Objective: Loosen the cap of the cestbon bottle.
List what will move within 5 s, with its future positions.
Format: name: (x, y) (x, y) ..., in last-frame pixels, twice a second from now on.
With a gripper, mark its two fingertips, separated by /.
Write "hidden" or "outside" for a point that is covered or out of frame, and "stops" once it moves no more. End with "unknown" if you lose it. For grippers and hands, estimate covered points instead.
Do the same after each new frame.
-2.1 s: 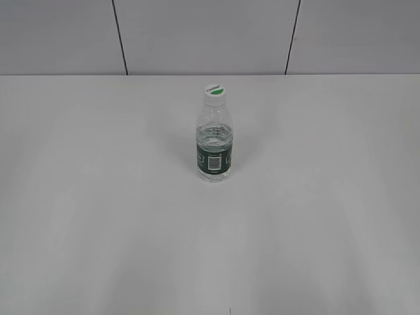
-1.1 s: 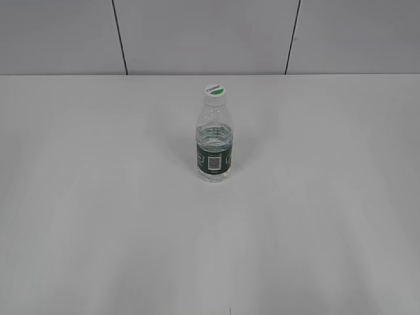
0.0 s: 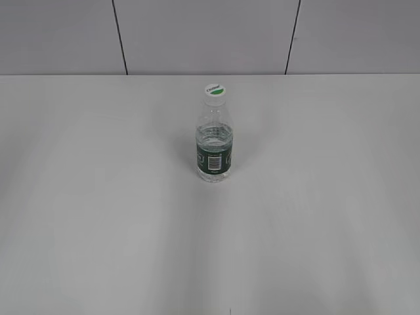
robot's left gripper: outside outside outside (45, 32)/(74, 41) (93, 94)/(113, 107) (132, 132)/(145, 151) (173, 141)/(185, 162) (202, 139)/(212, 161) (221, 140)/(231, 161) (222, 137)/(234, 156) (226, 138)/(237, 157)

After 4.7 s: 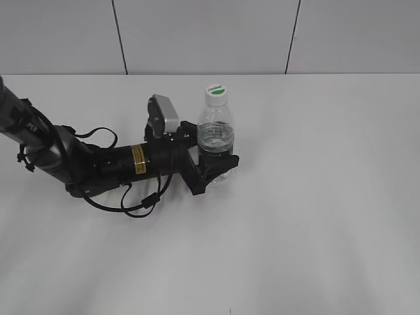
clear water bottle with green label: (216, 139) (216, 139) (216, 139) (217, 137) (219, 139) (217, 158) (220, 160) stops
white bottle cap with green logo: (216, 94) (216, 94) (216, 94) (219, 93) (225, 95) (224, 112) stops
robot's left gripper: (225, 137)/(236, 156) (226, 138)/(237, 157) (228, 141)/(237, 156) (230, 145)/(237, 161) (236, 142)/(241, 160) (230, 165)/(235, 183) (236, 167)/(242, 185) (236, 167)/(242, 185) (236, 166)/(242, 185) stops
robot's right gripper: outside outside outside outside outside outside outside outside outside outside (374, 11)/(407, 2)

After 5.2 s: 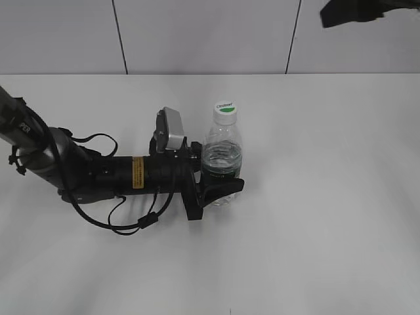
robot's right gripper: (326, 22)/(357, 10) (298, 66)/(325, 57) (300, 104)/(328, 98) (258, 105)/(291, 96) (227, 98)/(262, 87) (209, 120)/(243, 108) (208, 118)/(241, 106) (209, 116)/(242, 103) (208, 122)/(241, 109) (211, 123)/(241, 111) (212, 124)/(242, 112)

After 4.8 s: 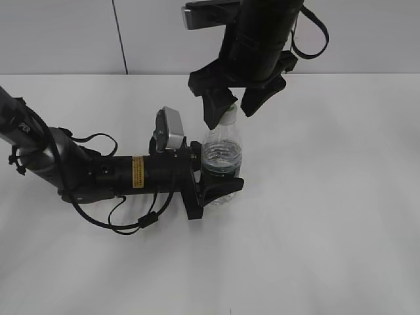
robot's right gripper: (212, 124)/(242, 112) (209, 115)/(239, 103) (212, 121)/(242, 109) (218, 122)/(235, 115) (218, 122)/(235, 115) (218, 125)/(229, 114) (219, 126)/(226, 113) (224, 128)/(221, 112) (230, 127)/(217, 112) (234, 125)/(217, 112) (230, 133)/(211, 107)

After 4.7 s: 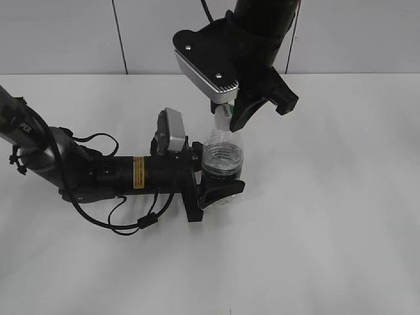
robot's right gripper: (234, 125)/(218, 112) (224, 136)/(211, 105) (208, 104)/(230, 81) (218, 99)/(255, 88) (211, 113)/(247, 103) (213, 118)/(243, 108) (216, 117)/(231, 110) (216, 118)/(230, 109) (222, 121)/(222, 106) (226, 120)/(218, 104) (227, 120)/(219, 104)

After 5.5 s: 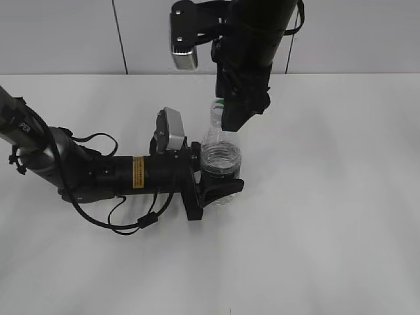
white bottle cap with green logo: (222, 111) (222, 111) (222, 111) (222, 111) (222, 111) (223, 111) (223, 111) (223, 109) (225, 106) (227, 102) hidden
robot's right gripper: (230, 125)/(222, 98) (226, 111)/(230, 81) (210, 81)/(243, 67) (205, 93)/(242, 85) (201, 108)/(237, 100) (206, 116)/(232, 109) (212, 116)/(227, 108) (217, 119)/(222, 105) (226, 119)/(219, 103) (229, 99)/(218, 82) (252, 50)/(259, 33)

